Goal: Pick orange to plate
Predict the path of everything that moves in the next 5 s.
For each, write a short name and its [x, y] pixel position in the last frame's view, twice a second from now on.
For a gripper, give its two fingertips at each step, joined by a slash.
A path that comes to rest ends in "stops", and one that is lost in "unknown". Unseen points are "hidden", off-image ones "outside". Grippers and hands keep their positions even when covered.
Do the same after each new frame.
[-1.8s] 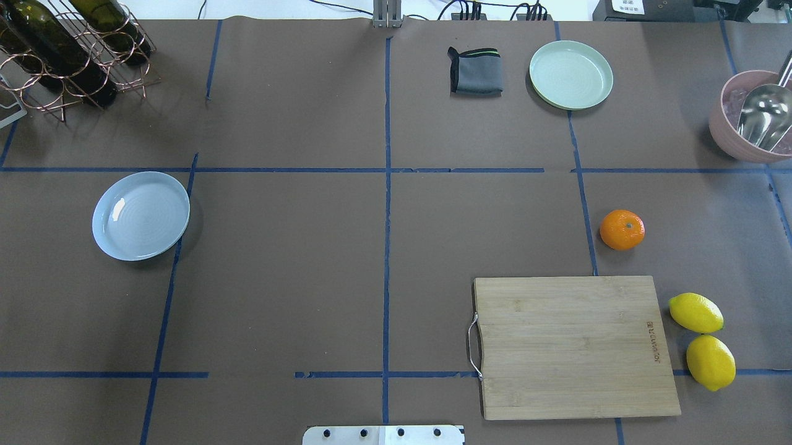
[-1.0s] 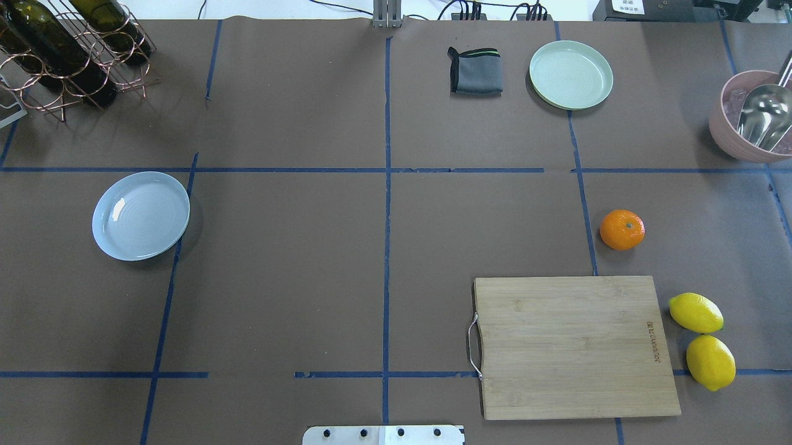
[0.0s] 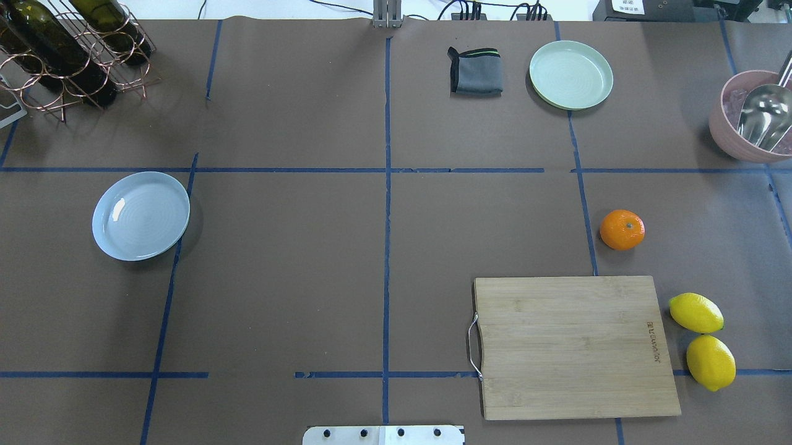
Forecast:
light blue plate: [141, 215] [141, 215] [141, 215] [141, 215] [141, 215] [141, 215] [141, 215] [160, 218] [222, 219] [295, 219] [367, 219]
robot's left gripper: outside [11, 165]/[43, 175] [63, 195]/[89, 197] [84, 210]/[110, 211] [93, 213]/[114, 214] [96, 215]/[115, 215] [101, 217]/[118, 218] [119, 213]/[120, 213] [177, 187]/[178, 187] [312, 197]/[313, 197] [342, 212]/[343, 212]

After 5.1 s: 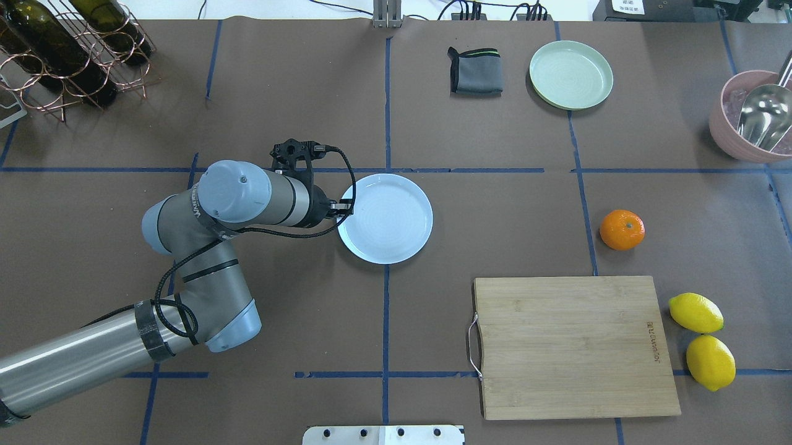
orange: [622, 230] [622, 230] [622, 230] [622, 230] [622, 230] [622, 230] [622, 230] [622, 230] [622, 230] [620, 229] [602, 220]
robot's left gripper: [341, 212]/[345, 212] [329, 210]/[356, 209] [247, 160]/[291, 168] [72, 106]/[119, 118] outside outside outside stops
robot's right gripper: outside outside outside outside [697, 128]/[737, 119] [624, 131]/[668, 121] [591, 181]/[635, 172] [606, 209]/[648, 198] [604, 221]/[646, 210] [603, 230]/[643, 218] [586, 222]/[621, 212]

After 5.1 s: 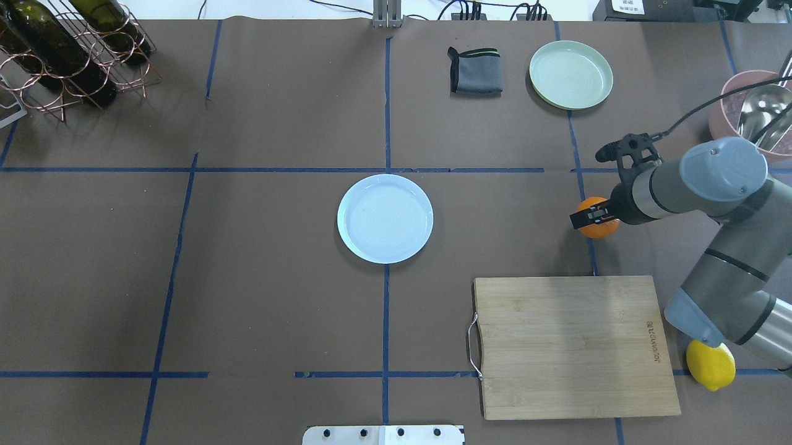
orange: [598, 218] [513, 200] [404, 205] [392, 208] [385, 210] stops
robot's right gripper: [569, 213]/[603, 203] [463, 198]/[498, 190] [389, 203]/[426, 198] [368, 209]/[404, 204] [363, 209]/[407, 203] [398, 157]/[446, 151] [571, 75]/[618, 59] [751, 89]/outside outside outside outside

